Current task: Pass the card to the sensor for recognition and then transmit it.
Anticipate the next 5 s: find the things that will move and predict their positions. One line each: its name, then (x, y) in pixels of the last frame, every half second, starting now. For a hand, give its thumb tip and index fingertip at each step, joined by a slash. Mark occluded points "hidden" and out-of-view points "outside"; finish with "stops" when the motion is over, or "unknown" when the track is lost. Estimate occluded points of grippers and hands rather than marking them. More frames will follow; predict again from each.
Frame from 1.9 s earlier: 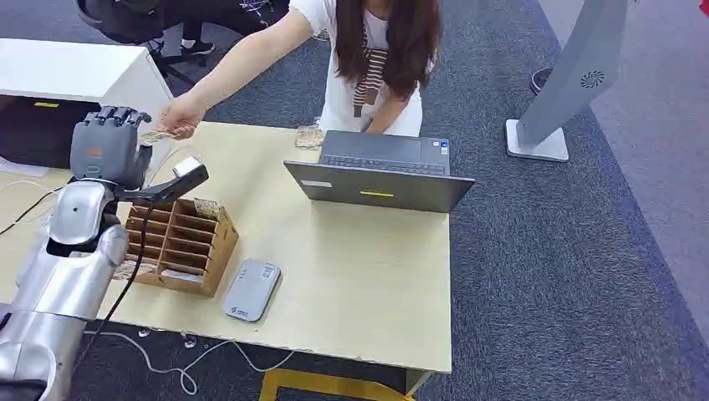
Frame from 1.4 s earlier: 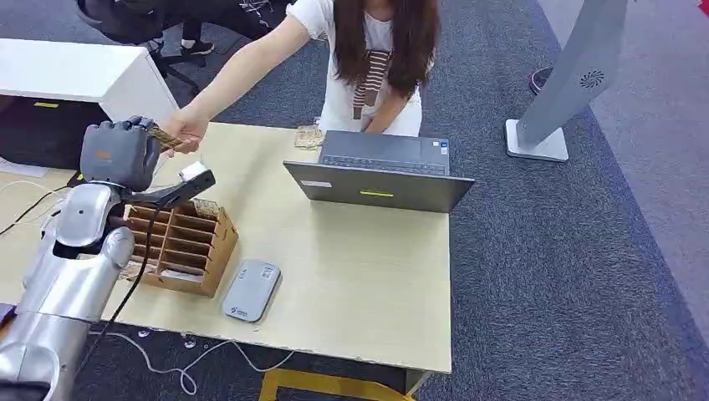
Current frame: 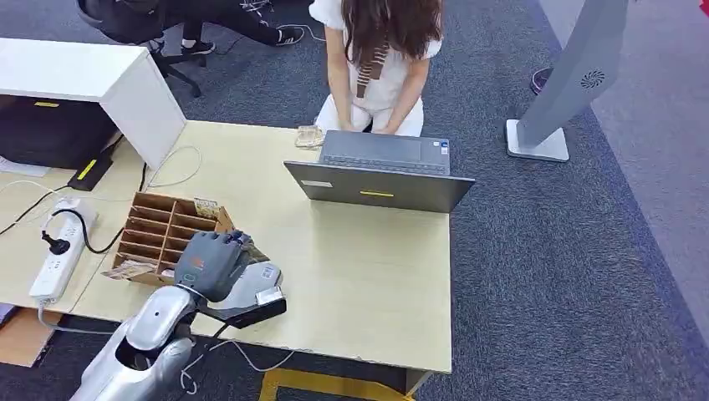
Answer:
yellow patterned card: (246, 248) (248, 259) (250, 269) (241, 211) (228, 136) (208, 125) (187, 114) (297, 24) (310, 27) (308, 101) (309, 136)
robot hand: (246, 254)/(247, 239) (248, 262)/(250, 248) (250, 271)/(253, 256) (238, 214)/(240, 199) (223, 141)/(223, 125) (203, 133)/(201, 115) (182, 126)/(179, 104) (196, 149)/(187, 90) (209, 265)/(202, 202) (179, 312)/(172, 245) (156, 314)/(146, 247)
human hand on the left: (350, 132)/(347, 137) (353, 131)/(349, 137) (355, 131)/(352, 136) (359, 126)/(355, 134) (362, 121)/(359, 131) (285, 116)/(281, 127) (207, 111)/(203, 123) (297, 31)/(302, 34) (310, 33)/(317, 31) (313, 95)/(313, 96) (341, 76)/(340, 75)
human hand on the right: (378, 132)/(378, 138) (378, 132)/(378, 138) (379, 132)/(378, 138) (378, 131)/(378, 138) (378, 130)/(379, 137) (372, 130)/(371, 137) (366, 130)/(364, 137) (364, 128)/(361, 136) (361, 126)/(359, 135) (360, 124)/(360, 134) (365, 78)/(363, 80)

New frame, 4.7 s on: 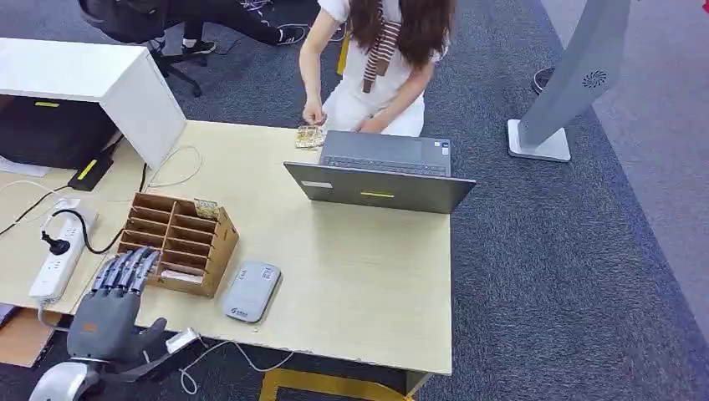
pinkish patterned card: (128, 269) (128, 269) (128, 269) (128, 269) (128, 269) (128, 269) (128, 269) (129, 269) (131, 268) (129, 258) (127, 246)
robot hand: (163, 321)/(156, 253) (152, 309)/(140, 243) (149, 299)/(134, 236) (137, 294)/(120, 232) (120, 290)/(95, 228) (117, 288)/(94, 226) (126, 288)/(110, 226) (122, 281)/(112, 241) (117, 274)/(115, 256) (114, 263)/(114, 251) (112, 251)/(113, 240)
human hand on the left: (316, 123)/(312, 126) (358, 45)/(358, 40) (368, 32)/(368, 25) (369, 34)/(369, 27) (370, 39)/(371, 33) (371, 111)/(368, 120) (369, 123)/(367, 132) (397, 73)/(399, 81) (424, 23)/(432, 31) (419, 7)/(428, 12) (405, 0)/(414, 1)
human hand on the right: (360, 124)/(360, 134) (368, 47)/(366, 44) (372, 33)/(368, 27) (372, 36)/(369, 30) (372, 41)/(370, 35) (376, 111)/(374, 119) (374, 122)/(374, 132) (372, 125)/(373, 134) stops

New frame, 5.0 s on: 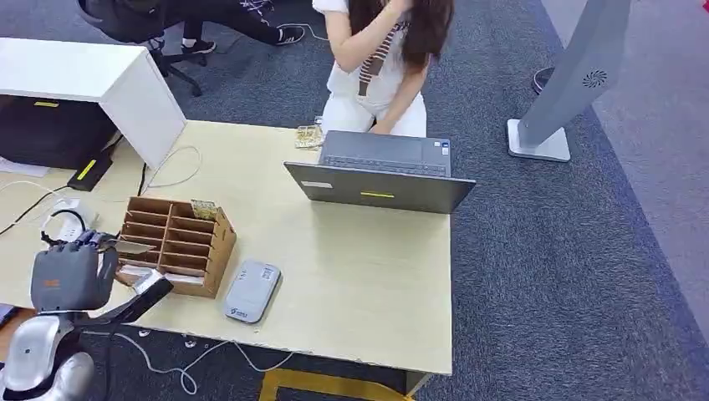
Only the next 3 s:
pinkish patterned card: (127, 246) (160, 167) (165, 99) (176, 106) (196, 113) (256, 119) (291, 122)
robot hand: (112, 251)/(113, 240) (142, 170)/(143, 158) (152, 102)/(152, 86) (162, 109)/(162, 93) (172, 118)/(170, 95) (176, 137)/(170, 85) (179, 148)/(171, 79)
human hand on the left: (405, 0)/(414, 1) (428, 2)/(438, 6) (384, 0)/(392, 0) (280, 57)/(283, 69) (206, 104)/(205, 124) (258, 112)/(255, 124) (289, 117)/(285, 124)
human hand on the right: (370, 130)/(370, 137) (370, 128)/(370, 137) (366, 127)/(366, 136) (381, 132)/(382, 141) (394, 136)/(396, 144) stops
background person's hand: outside outside (219, 9)/(218, 19) (216, 21)/(213, 31) (213, 31)/(209, 41) stops

